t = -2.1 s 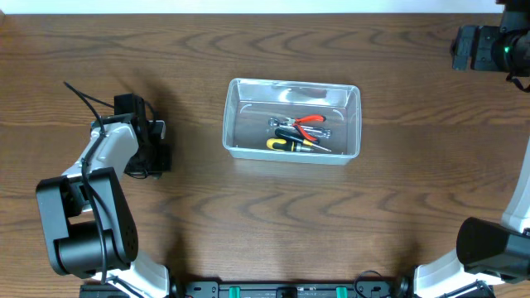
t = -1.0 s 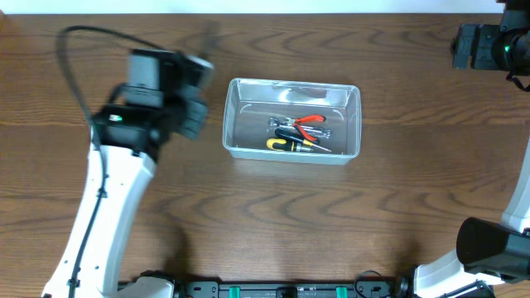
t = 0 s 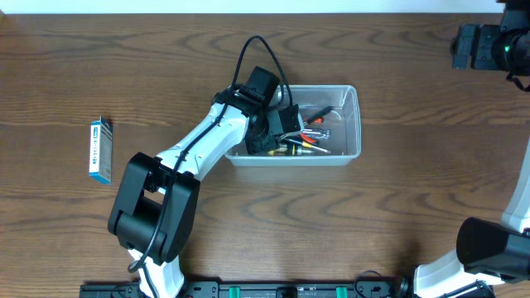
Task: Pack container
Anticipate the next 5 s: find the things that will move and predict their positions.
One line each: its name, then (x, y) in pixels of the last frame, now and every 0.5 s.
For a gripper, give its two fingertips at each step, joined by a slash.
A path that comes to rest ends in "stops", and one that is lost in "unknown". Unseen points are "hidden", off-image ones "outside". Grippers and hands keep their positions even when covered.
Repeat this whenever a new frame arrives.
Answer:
robot's left gripper: (267, 128)/(270, 147) (238, 72)/(259, 110) (61, 115)/(116, 116) (56, 140)/(101, 130) (82, 154)/(121, 149) (88, 147)/(114, 145) (91, 146)/(110, 145) (92, 147)/(111, 146) (95, 146)/(108, 146) (99, 146)/(109, 145) (104, 147)/(107, 147)

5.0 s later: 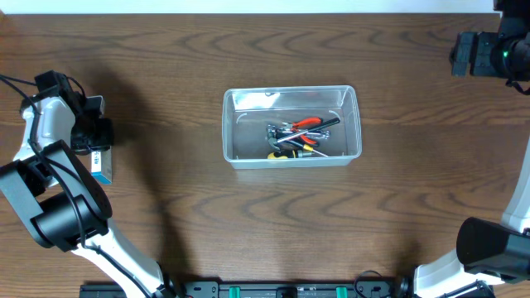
white and blue box: (101, 151) (102, 152) hidden hidden hidden (275, 143) (270, 135) (270, 122) stops
robot's left gripper: (104, 147)/(107, 147) (105, 148)/(108, 148) (110, 114)/(113, 114) (244, 82)/(246, 85) (290, 134)/(291, 137) (291, 133)/(294, 147) (271, 114)/(277, 133) (253, 83)/(273, 117) (139, 70)/(184, 79) (115, 88)/(162, 90) (122, 137)/(173, 140)
robot's right gripper: (452, 56)/(505, 59) (451, 57)/(505, 60) (451, 57)/(505, 60) (451, 60)/(504, 63) (450, 62)/(503, 65) (450, 64)/(502, 67) (449, 67)/(501, 70) (448, 67)/(501, 69) (395, 51)/(439, 46) (385, 67)/(428, 65) (387, 119)/(435, 115)

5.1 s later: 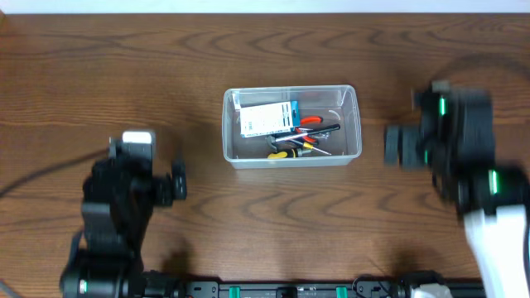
robot's left gripper: (125, 151)/(176, 154) (122, 196)/(174, 200) (124, 202)/(175, 206) (124, 202)/(175, 206) (124, 202)/(175, 206) (124, 202)/(175, 206) (124, 202)/(175, 206) (125, 203)/(176, 207) (151, 158)/(198, 166) (162, 164)/(205, 173) (162, 164)/(206, 174)
robot's right gripper: (386, 136)/(435, 132) (398, 193)/(450, 190) (397, 210)/(448, 208) (402, 211)/(454, 206) (380, 165)/(429, 156) (374, 171)/(420, 162) stops

